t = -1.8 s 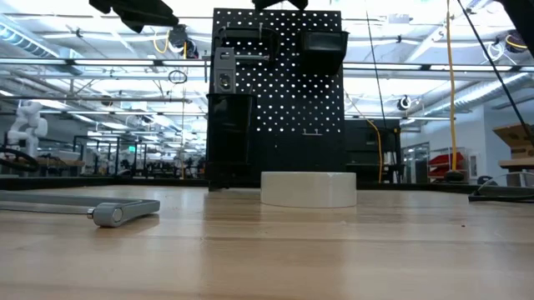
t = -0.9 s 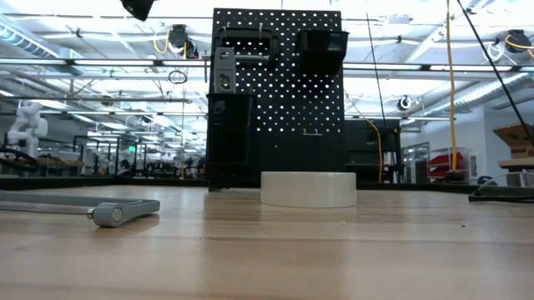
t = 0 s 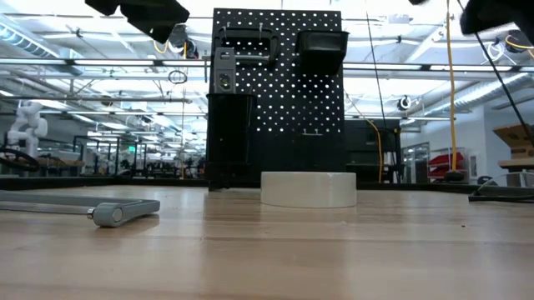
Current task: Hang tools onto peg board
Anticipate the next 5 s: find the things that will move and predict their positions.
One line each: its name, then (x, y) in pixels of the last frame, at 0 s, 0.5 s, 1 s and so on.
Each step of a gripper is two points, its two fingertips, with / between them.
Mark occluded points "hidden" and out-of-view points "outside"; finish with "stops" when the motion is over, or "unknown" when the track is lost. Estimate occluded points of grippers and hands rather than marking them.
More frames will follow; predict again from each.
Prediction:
silver combination wrench: hidden hidden hidden hidden hidden hidden hidden hidden hidden (458, 152) (373, 211)
robot's left gripper: (183, 15)/outside (162, 31)/(140, 17) (157, 31)/(134, 16) (157, 31)/(135, 17) (157, 32)/(135, 17) (157, 32)/(135, 18) (157, 32)/(135, 18) (159, 29)/(137, 14) stops
robot's right gripper: outside outside outside outside outside outside outside outside outside (461, 79)/(461, 79) (409, 84)/(409, 84)

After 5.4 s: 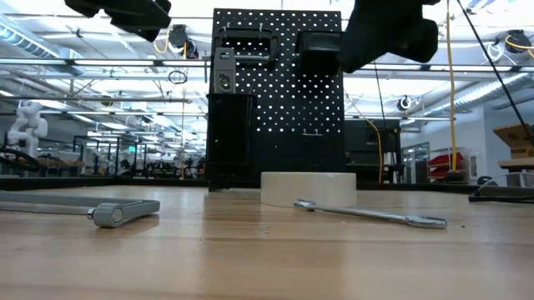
silver combination wrench: (371, 214) (371, 214) (371, 214) (371, 214) (374, 213) (388, 210) (397, 204) (400, 199) (408, 204) (417, 210) (421, 212)
robot's left gripper: (167, 22)/(147, 9) (172, 24)/(160, 12) (168, 25)/(155, 13) (168, 26)/(155, 14) (167, 28)/(154, 16) stops
robot's right gripper: (347, 64)/(349, 70) (328, 130)/(340, 138) (306, 190)/(321, 193) (304, 209)/(323, 211) (313, 221)/(328, 221) (349, 226)/(354, 225) (351, 189)/(352, 189) (346, 180)/(347, 180) (362, 201)/(362, 201) (358, 185)/(360, 185) (340, 183)/(357, 184)

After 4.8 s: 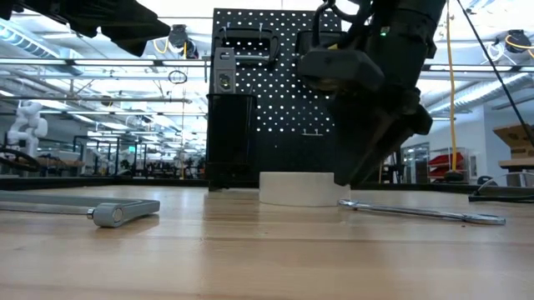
robot's left gripper: (167, 30)/(154, 19) (167, 30)/(154, 19) (167, 31)/(153, 20) (167, 31)/(153, 20) (167, 31)/(153, 20) (168, 26)/(154, 13) (239, 28)/(232, 15) (322, 116)/(324, 111) (346, 173)/(348, 173) (349, 146)/(349, 146) (317, 184)/(317, 184)
robot's right gripper: (344, 182)/(355, 183) (343, 208)/(360, 205) (355, 213)/(360, 212) (354, 193)/(354, 193) (362, 180)/(362, 180) (387, 185)/(392, 186) (486, 189)/(489, 189) (506, 177)/(509, 177) (508, 175)/(510, 175) (504, 174)/(507, 173) (501, 173)/(504, 172)

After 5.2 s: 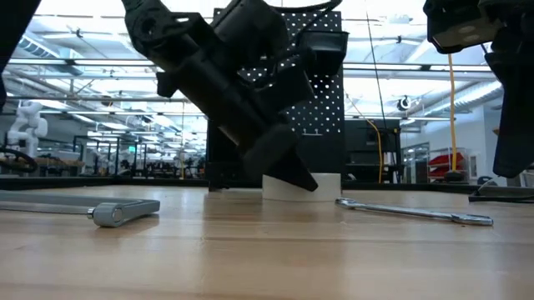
silver combination wrench: (415, 212) (415, 212) (415, 210) (415, 206) (415, 203) (415, 203) (415, 203) (418, 203) (421, 204) (425, 187) (414, 110)
robot's left gripper: (314, 185)/(314, 185) (338, 173)/(338, 173) (349, 177)/(349, 177) (345, 199)/(345, 199) (344, 202)/(344, 202) (344, 203)/(344, 203) (344, 204)/(344, 204) (344, 204)/(344, 204) (345, 203)/(345, 203) (345, 143)/(347, 143) (300, 59)/(300, 54)
robot's right gripper: (501, 173)/(503, 173) (499, 173)/(501, 173) (497, 173)/(500, 173) (493, 152)/(496, 154) (454, 138)/(466, 145) (411, 158)/(429, 163) (437, 212)/(449, 206) (442, 221)/(447, 218) (443, 221)/(445, 220) (444, 193)/(446, 193) (430, 130)/(432, 131)

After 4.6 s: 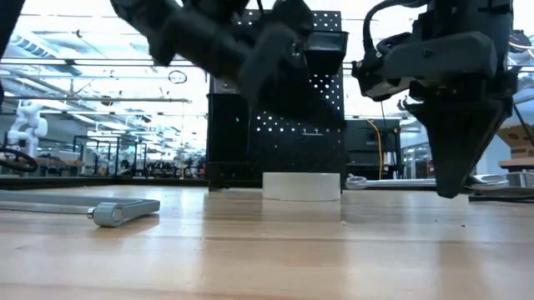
silver combination wrench: (426, 182) (411, 92) (324, 21) (307, 10) (296, 10) (281, 15) (282, 16) (280, 16) (270, 18) (244, 23) (233, 34)
robot's left gripper: (341, 123)/(343, 123) (294, 39)/(294, 32) outside outside outside (270, 3)/outside (270, 7)/outside outside outside outside (236, 17)/(236, 17)
robot's right gripper: (450, 193)/(452, 192) (411, 107)/(413, 109) (337, 45)/(339, 46) (308, 24)/(311, 25) (298, 24)/(301, 25) (285, 29)/(287, 30) (285, 30)/(288, 31) (286, 32)/(289, 33) (289, 20)/(303, 25) (310, 20)/(326, 25) (310, 20)/(326, 25)

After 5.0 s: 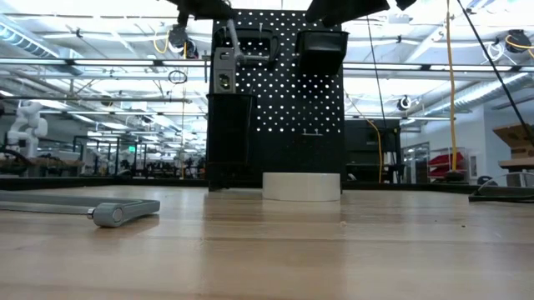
silver combination wrench: (233, 34) (239, 56) hidden hidden hidden hidden hidden hidden hidden hidden hidden
robot's left gripper: (236, 17)/(236, 17) (244, 43)/(244, 43) (244, 47)/(244, 47) (242, 50)/(243, 48) (241, 51)/(244, 47) (234, 32)/(237, 27) (226, 6)/outside (209, 22)/(204, 9) (197, 58)/(192, 49) (201, 50)/(197, 43) (201, 76)/(197, 72)
robot's right gripper: (310, 20)/(326, 25) (310, 20)/(325, 25) (310, 20)/(325, 25) (310, 20)/(325, 25) (310, 20)/(325, 25) (310, 21)/(325, 27) (310, 22)/(325, 27) (313, 27)/(327, 31) (325, 60)/(335, 63) (343, 103)/(359, 104) (361, 122)/(376, 121)

